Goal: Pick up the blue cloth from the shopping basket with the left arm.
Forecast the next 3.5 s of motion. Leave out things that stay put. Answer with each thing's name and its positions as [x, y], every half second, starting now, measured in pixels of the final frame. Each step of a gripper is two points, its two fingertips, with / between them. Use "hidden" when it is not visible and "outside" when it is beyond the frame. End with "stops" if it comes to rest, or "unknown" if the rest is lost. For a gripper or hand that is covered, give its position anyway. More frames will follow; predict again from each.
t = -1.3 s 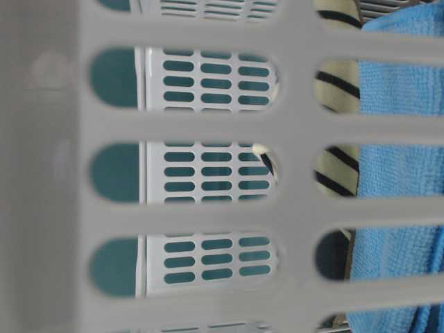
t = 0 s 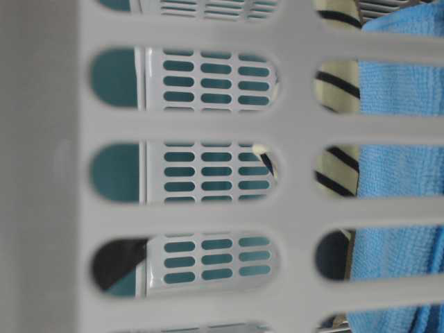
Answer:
blue cloth: [401, 173] [401, 175] [400, 176] [290, 155] [135, 127] [132, 130] [130, 133] [128, 135]
robot gripper: [128, 125]/[150, 237] [300, 154]/[300, 223] [437, 178]/[422, 208] outside outside outside outside outside

